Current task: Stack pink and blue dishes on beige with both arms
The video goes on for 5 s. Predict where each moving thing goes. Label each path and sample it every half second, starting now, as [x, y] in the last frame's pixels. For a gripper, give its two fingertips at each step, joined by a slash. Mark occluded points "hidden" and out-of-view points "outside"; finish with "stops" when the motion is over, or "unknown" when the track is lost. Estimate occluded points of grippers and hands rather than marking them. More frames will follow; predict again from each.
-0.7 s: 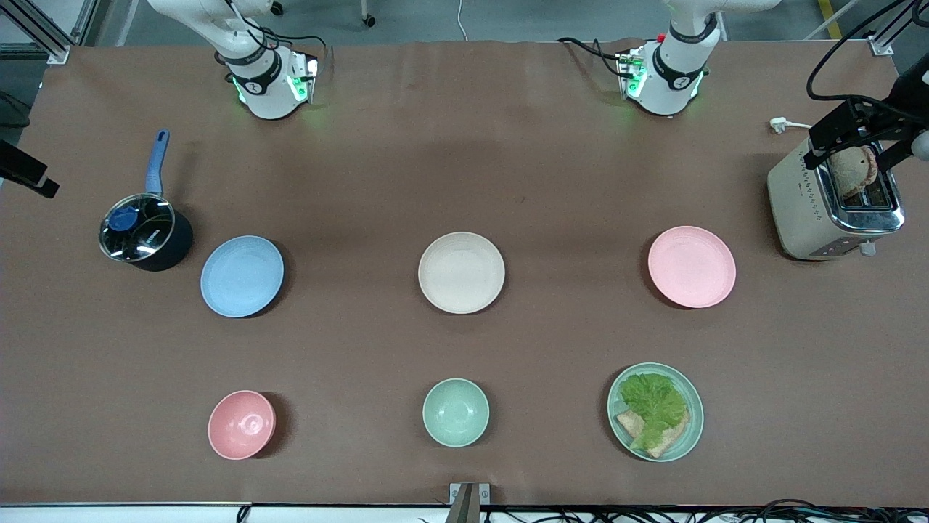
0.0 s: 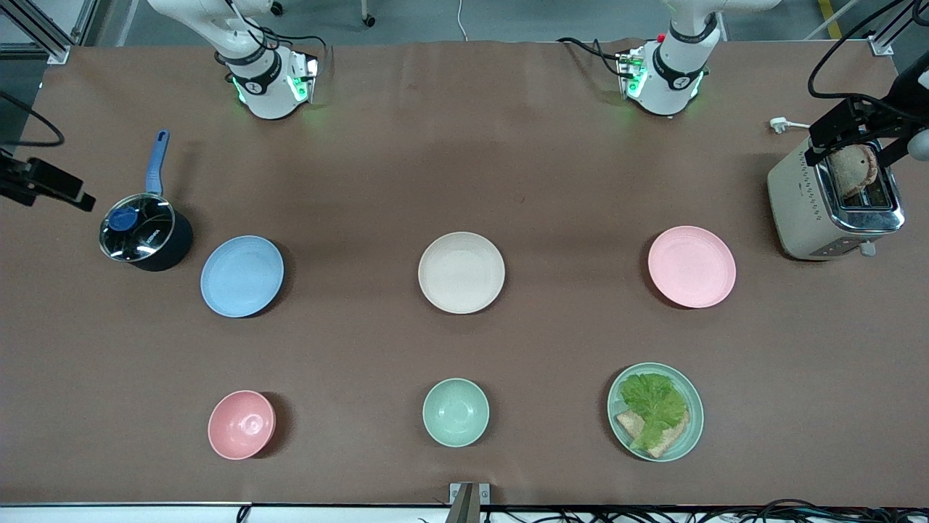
pink plate: [691, 266] [691, 266] [691, 266] [691, 266] [687, 266] [687, 271] [594, 262] [524, 259] [472, 259] [464, 269] [463, 270]
blue plate: [241, 276] [241, 276] [241, 276] [241, 276] [241, 276] [244, 275] [219, 273] [245, 278] [290, 284] [345, 283] [392, 275]
robot's left gripper: [811, 161]/[877, 162] [791, 200]/[847, 198] [741, 250]/[783, 252] [714, 266]/[747, 269] [718, 268]/[729, 270] [729, 273]/[731, 273] [639, 267]/[641, 267] [541, 264]/[542, 265] [511, 259]/[513, 259] [497, 273]/[506, 273] [506, 288]/[541, 287]
robot's right gripper: [35, 200]/[89, 205] [114, 260]/[156, 261] [160, 276]/[193, 274] [182, 278]/[205, 275] [203, 275]/[216, 273] [208, 272]/[209, 272] [186, 273]/[187, 273] [161, 272]/[162, 272] [246, 276]/[248, 276] [300, 275]/[302, 275] [346, 264]/[347, 265]

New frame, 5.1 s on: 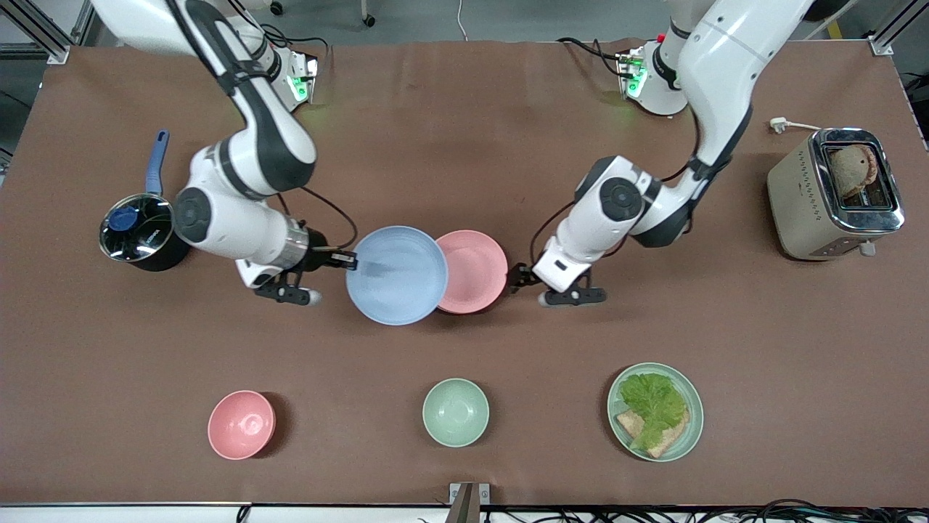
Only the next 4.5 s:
blue plate: [396, 275] [462, 270] stops
robot's left gripper: [514, 290]/[550, 288] [622, 291]/[665, 288] [721, 254]/[774, 251] [775, 194]/[837, 195] [834, 145]/[910, 142] [820, 145]/[892, 146] [825, 148]/[895, 148] [818, 160]/[886, 160] [812, 158]/[878, 160] [827, 157]/[896, 157]
robot's right gripper: [353, 265]/[355, 265] [421, 261]/[423, 261] [423, 260]/[425, 260] [419, 257]/[423, 258] [378, 268]/[408, 272] [201, 252]/[247, 265] [56, 214]/[109, 230] outside/[47, 195] outside/[50, 193] outside/[55, 193]

